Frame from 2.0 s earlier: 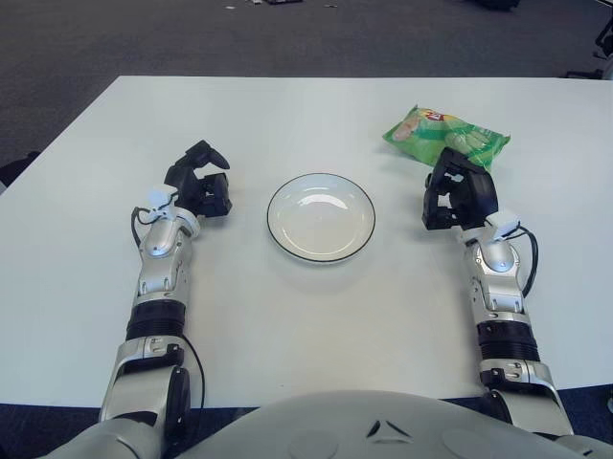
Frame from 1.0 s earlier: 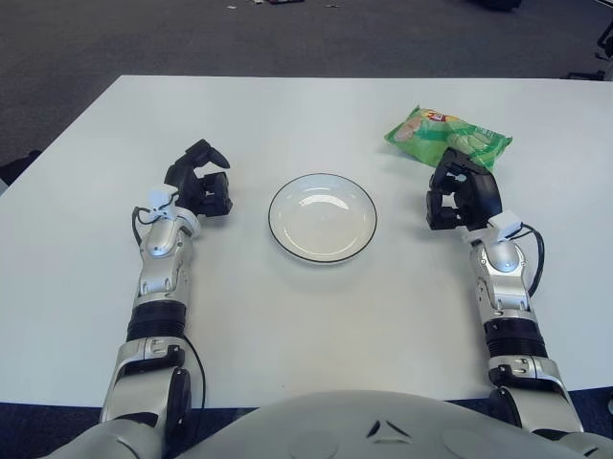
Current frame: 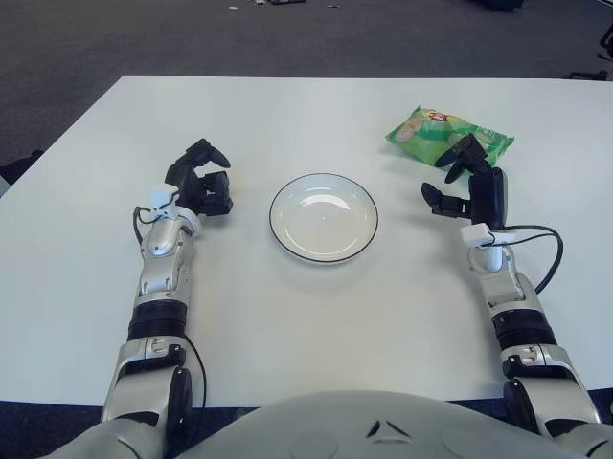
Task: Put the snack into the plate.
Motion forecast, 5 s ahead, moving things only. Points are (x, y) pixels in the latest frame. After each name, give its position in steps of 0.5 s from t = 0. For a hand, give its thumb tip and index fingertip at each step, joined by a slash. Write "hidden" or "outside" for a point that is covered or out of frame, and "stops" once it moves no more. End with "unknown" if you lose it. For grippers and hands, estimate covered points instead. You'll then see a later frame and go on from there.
green bag of Lay's chips: (448, 140) (459, 141) (471, 142) stops
right robot hand: (424, 184)/(436, 165) (434, 183)/(450, 163) (457, 185)/(474, 165) (486, 184)/(502, 156) (508, 181)/(519, 139) (505, 185)/(512, 134) (502, 181)/(507, 122) (497, 164)/(501, 100) (490, 144)/(492, 76) (483, 119)/(491, 52) (459, 122)/(469, 65)

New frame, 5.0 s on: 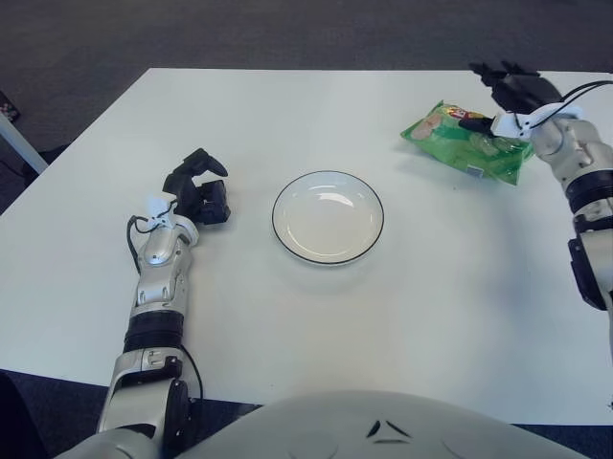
green bag of Lay's chips: (471, 142) (471, 142) (471, 142) (468, 147) (475, 150) (484, 148) (492, 146) (494, 145) (491, 137) (470, 112) (441, 83)
right robot hand: (459, 122)/(469, 65) (444, 131)/(452, 85) (442, 139)/(449, 100) (440, 158)/(447, 119) (445, 158)/(457, 120) (454, 158)/(468, 119) (465, 157)/(481, 116) (471, 155)/(483, 114) (473, 145)/(485, 103) (453, 121)/(462, 74) (426, 99)/(428, 43)

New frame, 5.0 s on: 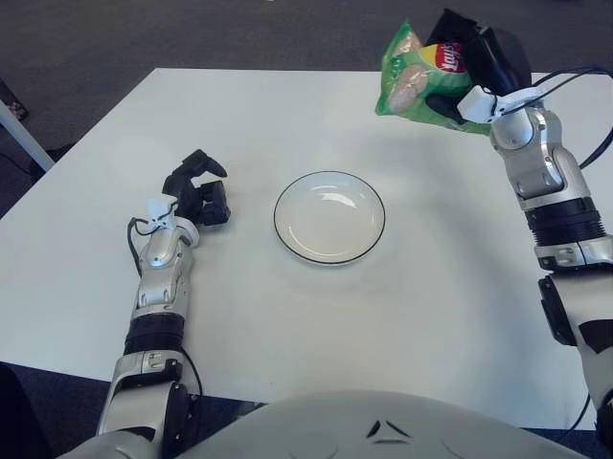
green bag of Lay's chips: (441, 83) (389, 106) (351, 126) (330, 148) (329, 177) (342, 197) (358, 210) stops
right robot hand: (426, 99)/(428, 43) (380, 123)/(369, 71) (351, 142)/(329, 93) (337, 160)/(308, 116) (338, 183)/(304, 147) (347, 203)/(312, 169) (355, 220)/(324, 185) (364, 227)/(320, 189) (370, 228)/(318, 187) (379, 214)/(317, 166) (390, 194)/(317, 137)

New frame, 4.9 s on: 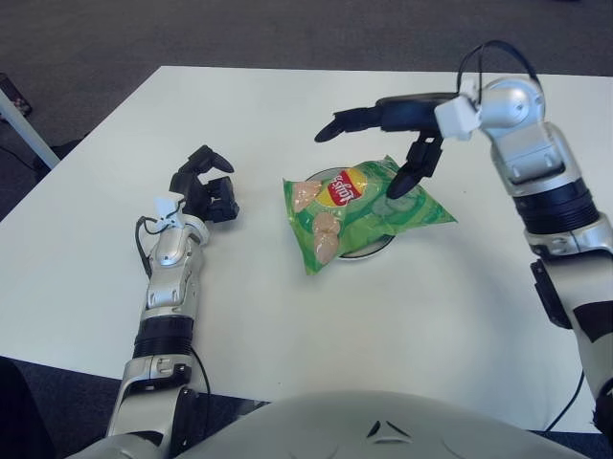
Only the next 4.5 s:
right robot hand: (389, 196)/(316, 140) (396, 187)/(321, 128) (403, 178)/(326, 117) (405, 171)/(327, 109) (386, 150)/(331, 94) (409, 121)/(409, 98) (417, 130)/(433, 112) (428, 156)/(446, 136) (438, 177)/(458, 154) (443, 186)/(462, 161)

